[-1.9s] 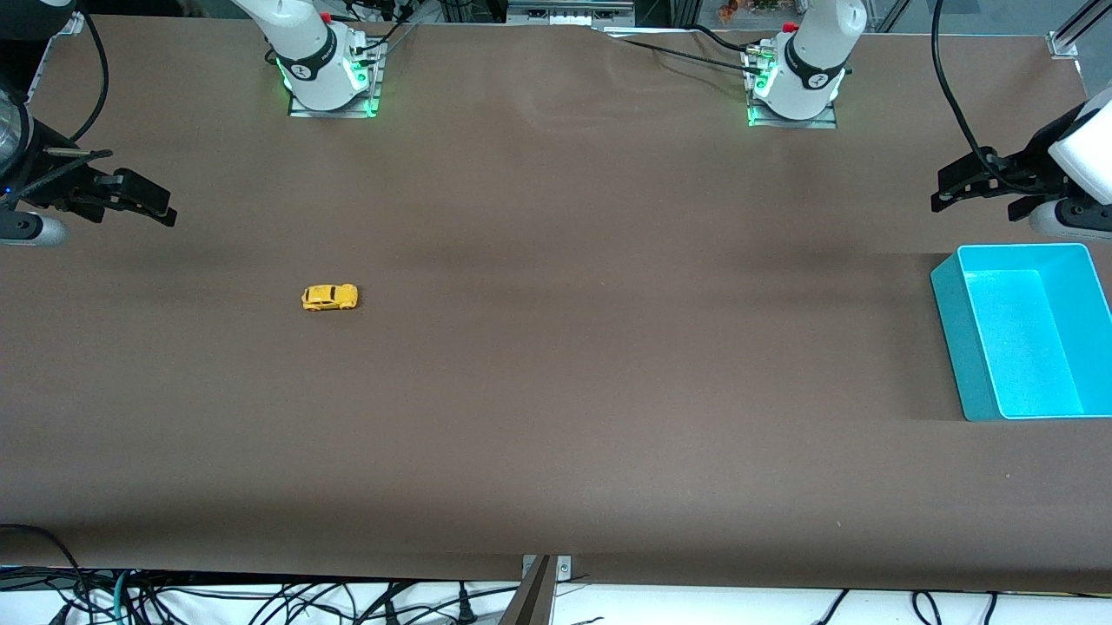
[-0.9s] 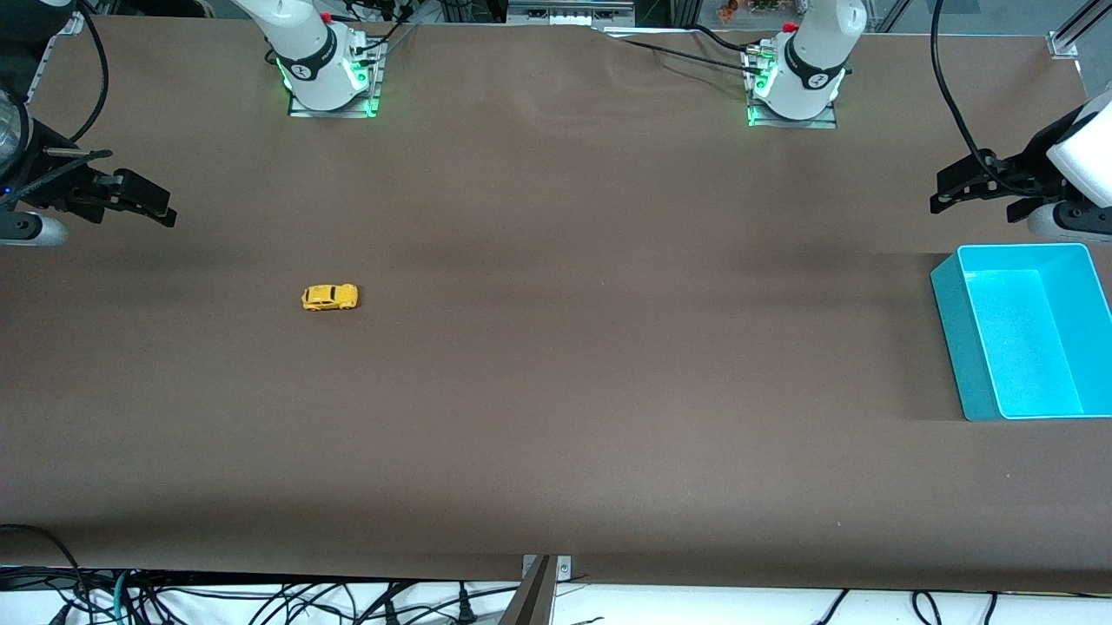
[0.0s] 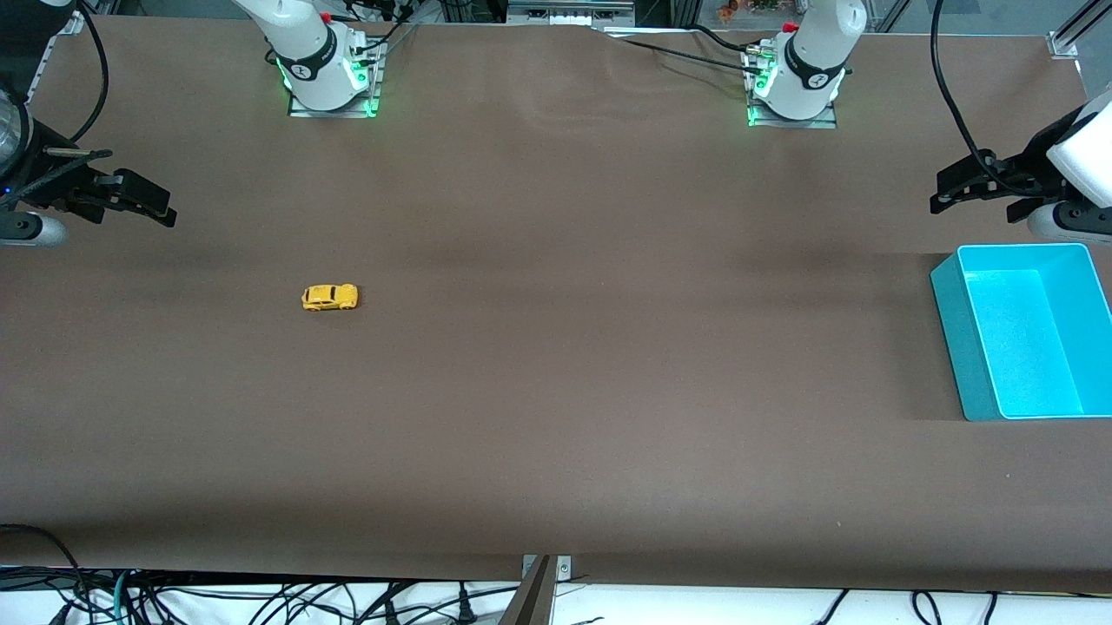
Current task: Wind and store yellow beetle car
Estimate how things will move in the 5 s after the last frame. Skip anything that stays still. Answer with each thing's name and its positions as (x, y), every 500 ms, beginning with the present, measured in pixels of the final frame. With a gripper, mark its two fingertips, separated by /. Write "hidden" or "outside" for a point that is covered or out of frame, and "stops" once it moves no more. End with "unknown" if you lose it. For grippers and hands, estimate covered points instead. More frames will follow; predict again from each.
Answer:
yellow beetle toy car: (330, 297) (330, 297) (330, 297) (330, 297) (330, 297) (330, 297) (330, 297) (330, 297) (330, 297) (311, 299) (273, 300)
robot's right gripper: (104, 217)/(170, 220) (105, 217)/(171, 220) (118, 218)/(182, 221) (145, 216)/(207, 199) (188, 254)/(230, 210) (286, 292)/(305, 247) (322, 315)/(328, 273) (328, 315)/(329, 279) (328, 310)/(328, 290) (318, 310)/(319, 291) (262, 310)/(265, 291)

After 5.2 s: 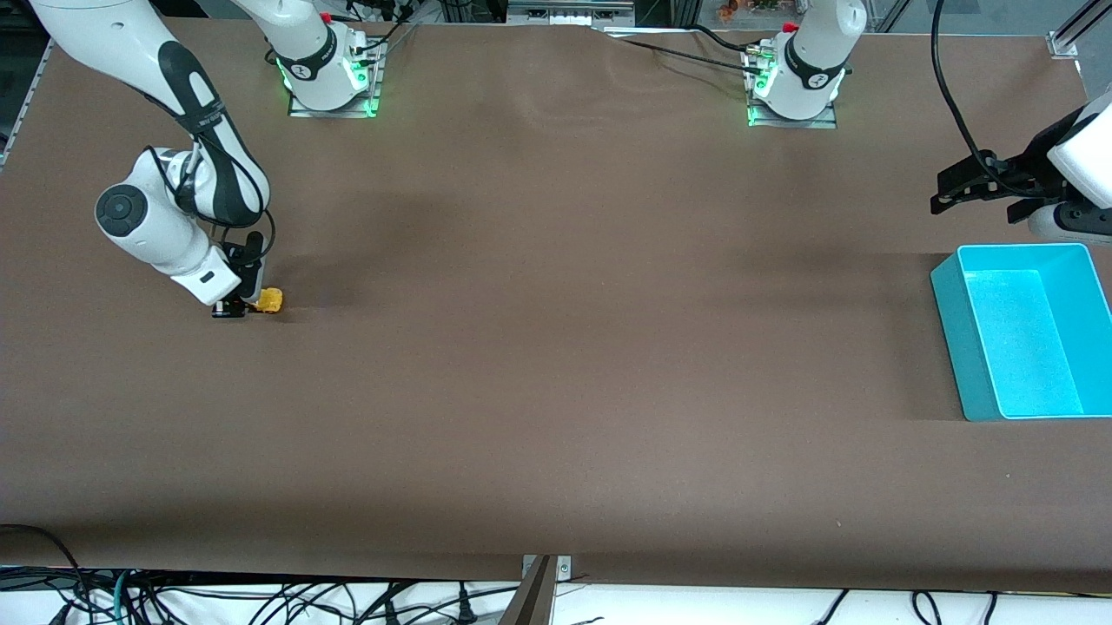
yellow beetle toy car: (255, 300) (232, 298) (216, 297) (238, 297) (306, 296) (379, 295) (581, 299) (783, 302) (903, 304) stops
robot's left gripper: (937, 205)/(1006, 214) (937, 205)/(1006, 214) (937, 205)/(1006, 214) (937, 205)/(1006, 214) (937, 205)/(1006, 214) (937, 205)/(1006, 214) (938, 206)/(1008, 215) (941, 216)/(1009, 223) (933, 219)/(994, 244) (923, 253)/(958, 301) (916, 282)/(931, 330)
robot's right gripper: (250, 309)/(253, 290) (223, 308)/(227, 288) (209, 306)/(212, 287) (208, 306)/(212, 287) (198, 305)/(205, 266) (175, 316)/(184, 271) (158, 332)/(184, 286) (128, 340)/(173, 297) (96, 295)/(154, 264) (114, 245)/(176, 237) (101, 229)/(165, 232)

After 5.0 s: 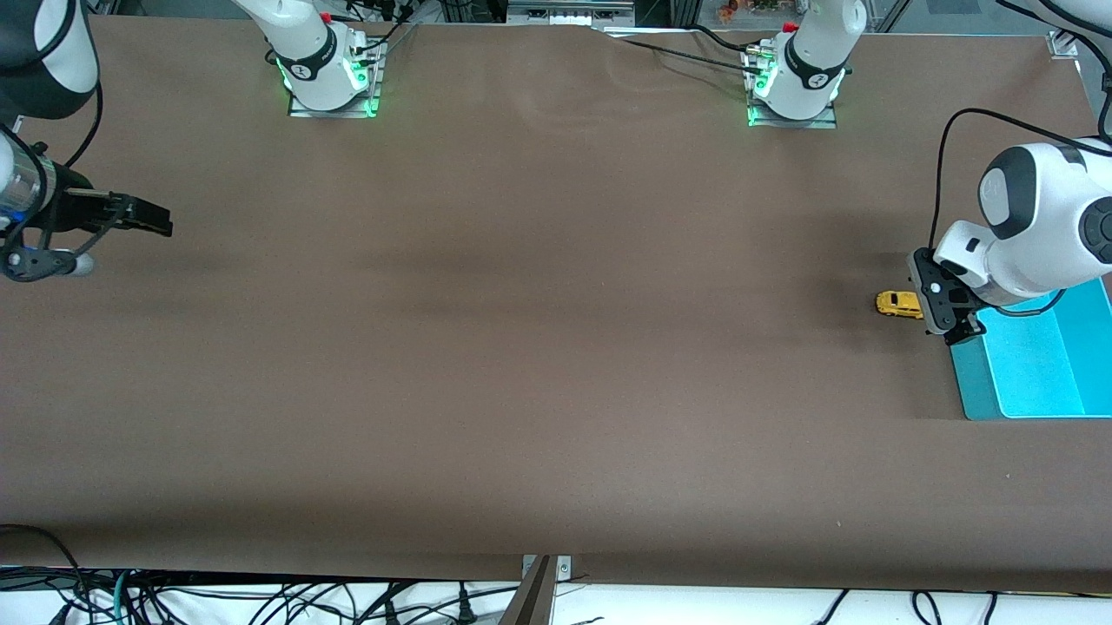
yellow beetle toy car: (903, 304) (904, 304) (905, 304) (905, 304) (906, 303) (907, 302) (907, 302) (907, 302) (906, 303) (910, 299) (949, 296)
robot's left gripper: (915, 281)/(931, 329) (923, 298)/(933, 343) (906, 302)/(916, 345) (904, 300)/(913, 342) (913, 301)/(923, 344) (910, 287)/(915, 329) (909, 284)/(915, 326) (902, 285)/(908, 323) (903, 295)/(905, 316) (896, 286)/(899, 308) (950, 287)/(954, 312)
robot's right gripper: (103, 227)/(168, 230) (76, 236)/(141, 240) (81, 228)/(144, 232) (82, 229)/(145, 233) (82, 229)/(145, 233) (84, 229)/(147, 233) (86, 230)/(149, 233) (87, 230)/(149, 233) (89, 230)/(151, 233) (99, 233)/(159, 235) (100, 232)/(159, 235)

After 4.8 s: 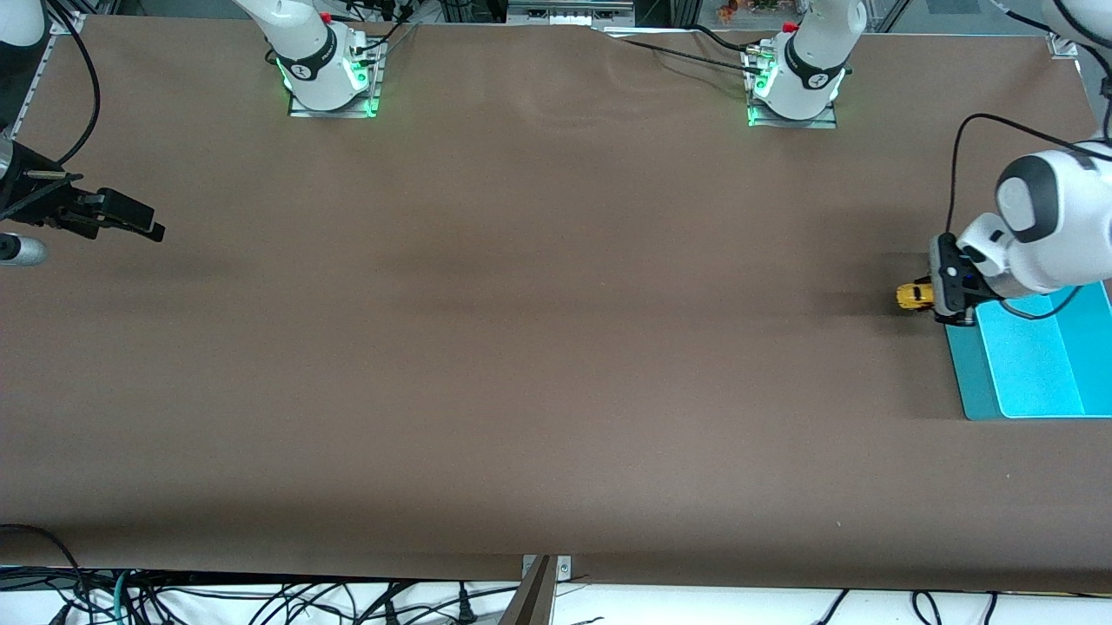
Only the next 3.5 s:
yellow beetle toy car: (923, 295) (990, 297) (1018, 307) (1013, 313) (1007, 318) stops
robot's left gripper: (923, 285)/(926, 309) (988, 286)/(991, 311) (1013, 298)/(1015, 321) (988, 310)/(989, 332) (1006, 298)/(1011, 341) (1013, 258)/(1028, 310) (948, 228)/(981, 280) (917, 216)/(977, 242)

